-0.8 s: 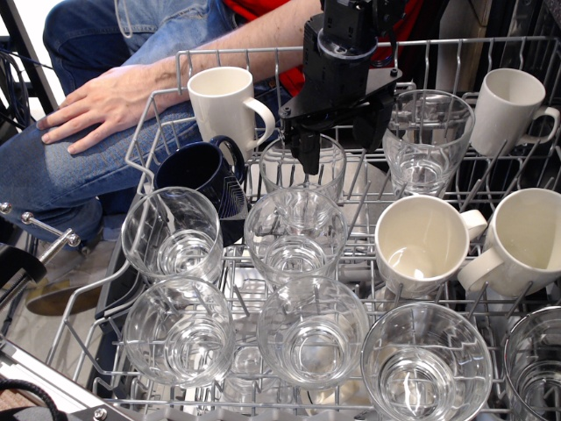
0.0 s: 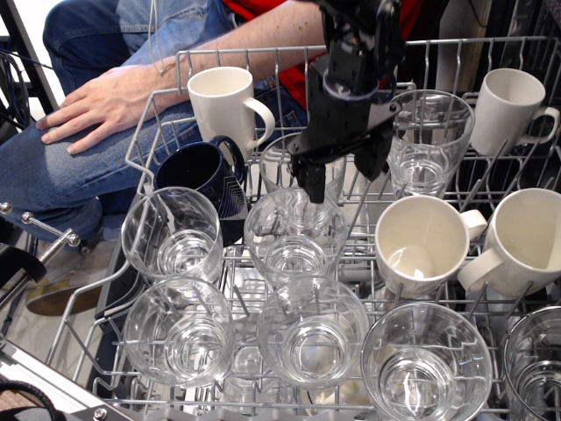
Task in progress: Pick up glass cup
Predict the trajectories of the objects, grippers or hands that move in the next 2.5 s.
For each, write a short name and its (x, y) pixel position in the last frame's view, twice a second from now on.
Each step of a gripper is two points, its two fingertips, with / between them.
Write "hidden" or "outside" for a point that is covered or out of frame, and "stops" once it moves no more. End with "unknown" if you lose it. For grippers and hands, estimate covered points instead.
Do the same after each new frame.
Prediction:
clear glass cup: (296, 238) (296, 238) (296, 238) (296, 238) (295, 237) (292, 211)
black robot gripper: (317, 203)/(373, 180) (320, 221)/(369, 198) (321, 232)/(357, 215) (328, 237)/(349, 225) (332, 236)/(346, 225) (333, 201)/(347, 190)

